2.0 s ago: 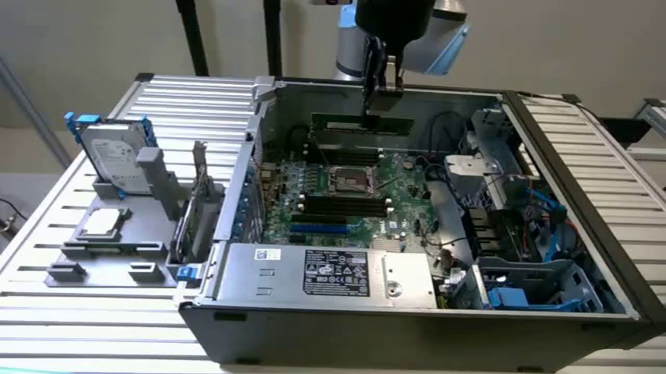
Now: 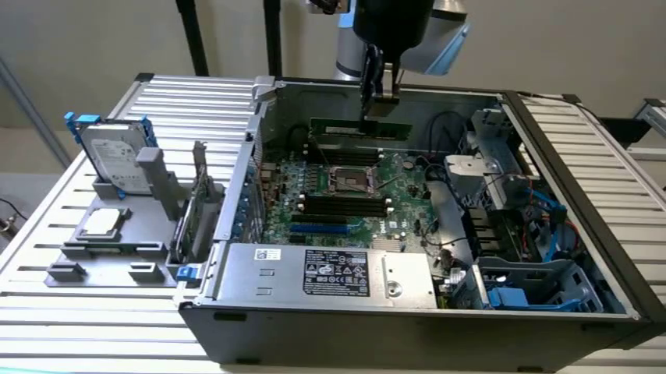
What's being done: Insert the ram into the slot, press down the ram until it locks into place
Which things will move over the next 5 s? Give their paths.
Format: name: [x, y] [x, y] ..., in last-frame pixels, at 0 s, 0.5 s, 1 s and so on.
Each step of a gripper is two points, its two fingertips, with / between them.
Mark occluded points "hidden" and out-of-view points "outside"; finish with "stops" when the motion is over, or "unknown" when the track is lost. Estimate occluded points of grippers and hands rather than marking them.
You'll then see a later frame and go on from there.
green RAM stick: [360, 129] [357, 134] [356, 139] [354, 145] [353, 151] [353, 157] [352, 163] [352, 167] [351, 172] [351, 177] [350, 182]
gripper: [365, 130]/[365, 131] [362, 135]/[362, 137] [360, 141]/[360, 142] [359, 147]/[359, 148] [358, 153]/[359, 154] [358, 159]/[358, 160] [357, 164]/[357, 165] [356, 170]/[356, 171] [355, 174]/[356, 176] [355, 179]/[355, 180] [354, 183]/[354, 185]

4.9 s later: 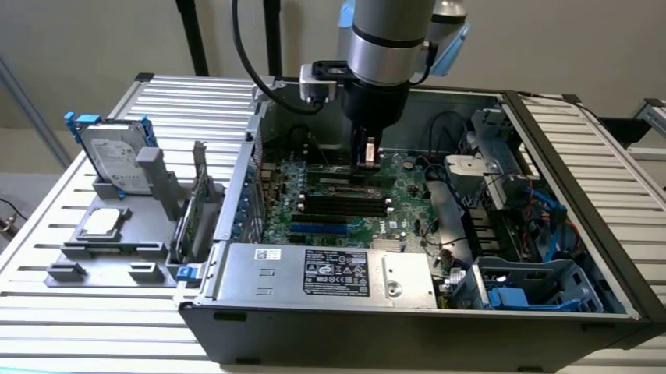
green RAM stick: [351, 181] [349, 185] [349, 189] [348, 194] [347, 197] [346, 199] stops
gripper: [354, 182]/[354, 184] [353, 187]/[353, 188] [352, 191]/[352, 192] [351, 195]/[351, 197] [350, 199]/[350, 201] [349, 203]/[350, 204] stops

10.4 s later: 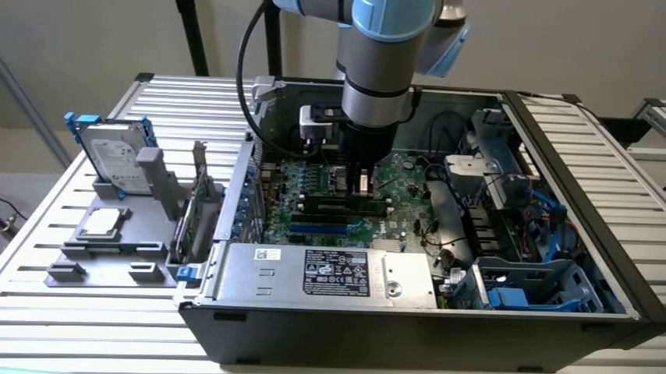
gripper: [349, 206]/[349, 209] [349, 203]/[350, 208] [349, 196]/[350, 202] [349, 194]/[349, 196] stops

